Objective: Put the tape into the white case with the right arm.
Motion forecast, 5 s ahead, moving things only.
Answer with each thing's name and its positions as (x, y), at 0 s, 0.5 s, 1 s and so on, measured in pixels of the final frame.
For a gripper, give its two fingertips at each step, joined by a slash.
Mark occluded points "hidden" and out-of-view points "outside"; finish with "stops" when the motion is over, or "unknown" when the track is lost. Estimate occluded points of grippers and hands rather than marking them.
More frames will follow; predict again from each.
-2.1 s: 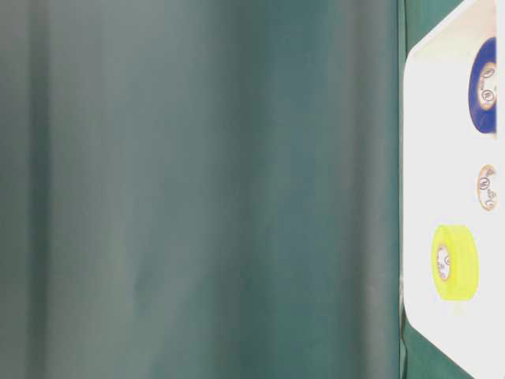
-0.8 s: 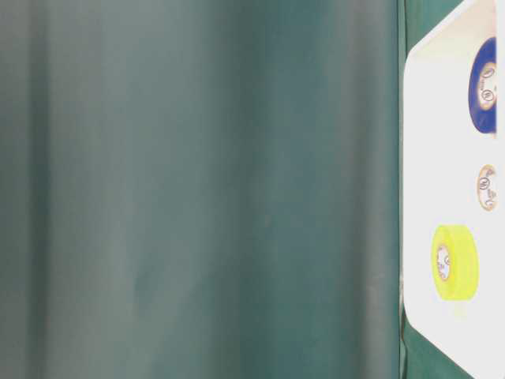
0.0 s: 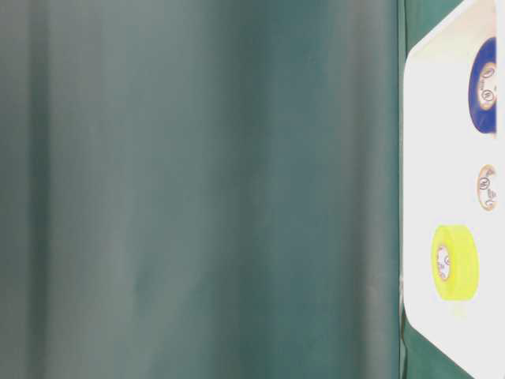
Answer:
teal tape roll: hidden hidden hidden hidden hidden (466, 65) (435, 86) (422, 101) (454, 99) stops
robot's right gripper: outside outside outside outside outside (416, 87)/(412, 88) (385, 106)/(382, 105) (394, 104)/(391, 104) (415, 103)/(392, 98) (415, 50)/(391, 49) outside

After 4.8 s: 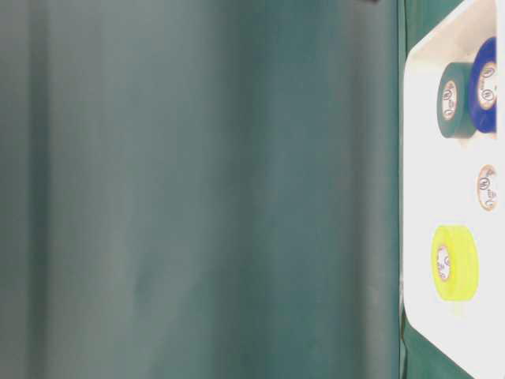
robot's right gripper: outside outside outside outside outside outside (493, 69)/(452, 106) outside outside outside outside

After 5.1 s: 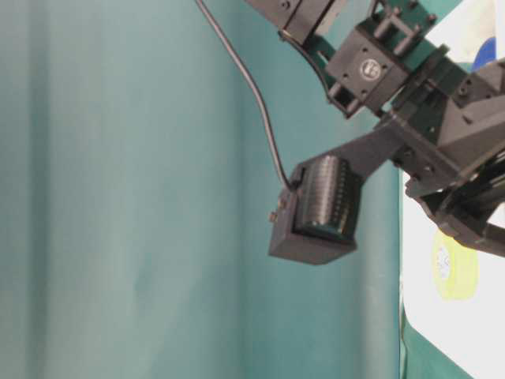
red tape roll: hidden hidden (503, 286) (497, 285) (450, 277) (443, 271) (467, 277) (490, 283) stops
robot's right gripper: outside outside outside outside (467, 281)/(460, 279) (449, 268)/(443, 266) (462, 283)/(450, 279) (477, 288)/(438, 271) (448, 167)/(412, 163) (446, 14)/(416, 28) outside

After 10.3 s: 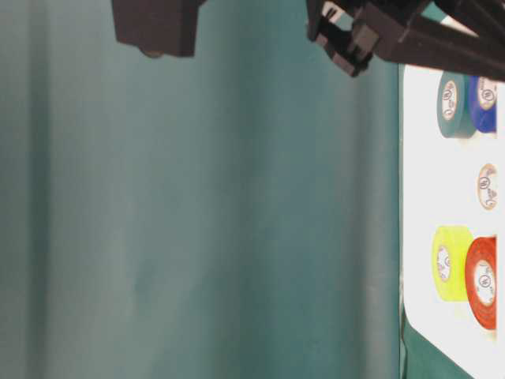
black tape roll: hidden hidden hidden (409, 169) (419, 169) (427, 175) (450, 189) (458, 179) stops
robot's right gripper: outside outside/(503, 125) (412, 171)/(409, 171) (393, 168)/(391, 166) (403, 168)/(401, 166) (403, 168)/(401, 166) (411, 171)/(392, 158) (408, 98)/(389, 92) (405, 12)/(387, 15) outside outside

